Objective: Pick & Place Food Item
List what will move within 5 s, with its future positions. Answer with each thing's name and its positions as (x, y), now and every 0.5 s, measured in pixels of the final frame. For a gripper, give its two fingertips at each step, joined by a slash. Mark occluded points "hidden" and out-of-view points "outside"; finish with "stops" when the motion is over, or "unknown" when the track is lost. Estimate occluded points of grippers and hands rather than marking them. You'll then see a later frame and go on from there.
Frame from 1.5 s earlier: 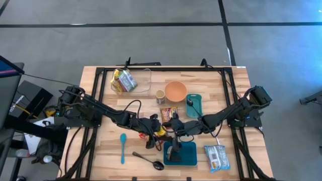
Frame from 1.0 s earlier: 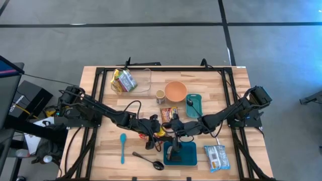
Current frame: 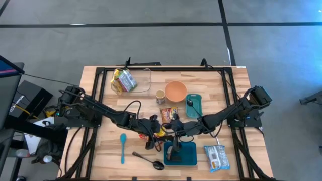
yellow-lidded spice jar: (162, 133) (162, 133) (162, 133) (162, 133) (164, 133) (169, 133) (180, 145) (189, 147) (192, 145) (190, 146) (188, 148)
robot's right gripper: (160, 137)/(161, 129) (160, 137)/(161, 129) (160, 137)/(161, 129) (160, 137)/(161, 129) (162, 136)/(162, 128) (168, 137)/(168, 129) (181, 150)/(180, 142) (189, 152)/(189, 144) (191, 146)/(193, 138) (188, 147)/(191, 140) (185, 151)/(188, 143)

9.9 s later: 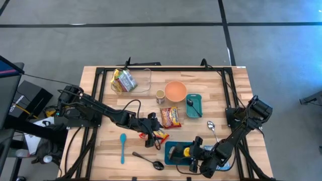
robot's left gripper: (163, 128)/(163, 138) (163, 128)/(163, 138) (163, 128)/(163, 138) (156, 124)/(158, 134) (140, 124)/(143, 133) (132, 128)/(137, 135) (132, 131)/(136, 139) (135, 126)/(139, 133) (135, 128)/(139, 131) (138, 134)/(142, 137) (140, 135)/(144, 137)
robot's right gripper: (182, 157)/(184, 147) (183, 155)/(185, 145) (185, 154)/(187, 144) (187, 152)/(189, 141) (187, 151)/(189, 141) (187, 151)/(189, 140) (187, 151)/(189, 140) (186, 149)/(188, 139) (183, 145)/(187, 135) (182, 143)/(185, 133) (182, 142)/(185, 132)

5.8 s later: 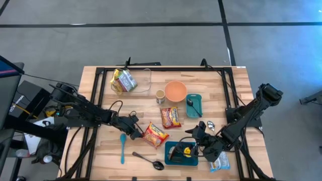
red and yellow snack bag: (154, 135) (154, 135) (154, 135) (154, 135) (154, 135) (153, 134) (149, 133) (147, 123) (144, 104) (140, 82) (141, 79)
robot's left gripper: (141, 135)/(143, 137) (142, 135)/(142, 136) (142, 135)/(142, 135) (142, 136)/(142, 136) (142, 136)/(142, 136) (145, 136)/(145, 136) (147, 134)/(147, 134) (142, 120)/(142, 120) (140, 101)/(140, 101) (136, 79)/(136, 79) (138, 75)/(138, 75)
robot's right gripper: (182, 142)/(185, 132) (182, 142)/(185, 132) (182, 142)/(185, 132) (182, 142)/(185, 132) (182, 142)/(185, 132) (181, 141)/(185, 131) (181, 141)/(185, 131) (181, 141)/(185, 131) (181, 139)/(185, 129) (179, 134)/(183, 125) (178, 130)/(182, 120)

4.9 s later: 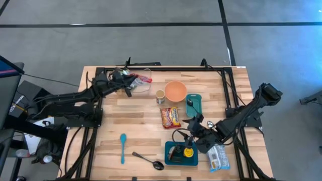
red and yellow snack bag: (141, 79) (144, 77) (139, 68) (136, 68) (136, 73) (136, 76) (135, 77) (136, 79) stops
robot's left gripper: (137, 76)/(137, 76) (140, 73)/(140, 73) (136, 63)/(136, 63) (132, 67)/(132, 67) (133, 70)/(133, 70) (132, 72)/(132, 72) (131, 74)/(131, 74) (132, 76)/(132, 76) (131, 77)/(131, 77) (130, 77)/(131, 76) (127, 77)/(130, 75)

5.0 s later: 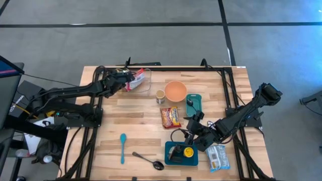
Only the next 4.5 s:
red and yellow snack bag: (135, 80) (142, 86) stops
robot's left gripper: (127, 77)/(130, 75) (128, 67)/(132, 67) (137, 72)/(140, 73) (145, 82)/(146, 83) (150, 100)/(151, 102) (150, 108)/(150, 109) stops
robot's right gripper: (179, 128)/(183, 118) (179, 128)/(184, 118) (180, 128)/(184, 118) (180, 127)/(185, 117) (184, 124)/(189, 115) (185, 124)/(190, 115) (186, 120)/(191, 112) (185, 123)/(189, 114) (180, 126)/(184, 118) (180, 128)/(184, 122)

